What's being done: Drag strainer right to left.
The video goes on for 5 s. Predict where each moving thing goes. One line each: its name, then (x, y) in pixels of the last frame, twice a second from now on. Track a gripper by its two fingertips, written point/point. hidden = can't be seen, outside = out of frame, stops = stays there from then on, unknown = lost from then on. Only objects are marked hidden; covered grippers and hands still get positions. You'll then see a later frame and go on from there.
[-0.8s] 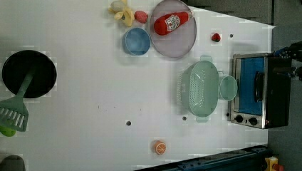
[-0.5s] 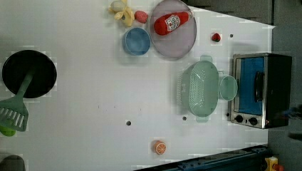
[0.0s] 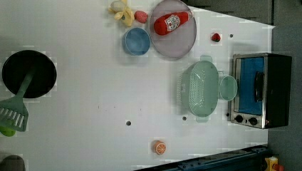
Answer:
green oval strainer: (200, 89) (200, 89) (200, 89) (200, 89) (199, 91) (194, 91) (185, 89) (167, 90) (155, 89) (144, 88) (129, 86)
black robot gripper: outside outside (201, 90)/(208, 109) (194, 81)/(195, 102) (190, 84)/(188, 105) (184, 84)/(182, 105) (173, 83)/(171, 104) (153, 84)/(152, 107) (139, 83)/(138, 107) (127, 82)/(126, 107) (110, 80)/(109, 105)

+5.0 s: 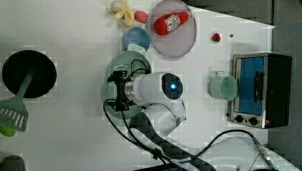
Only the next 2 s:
green oval strainer: (128, 85) (119, 86) stops
black robot gripper: (108, 79)/(108, 104) (99, 82)/(102, 105) (107, 80)/(113, 105) (194, 59)/(200, 86) (253, 45)/(260, 73)

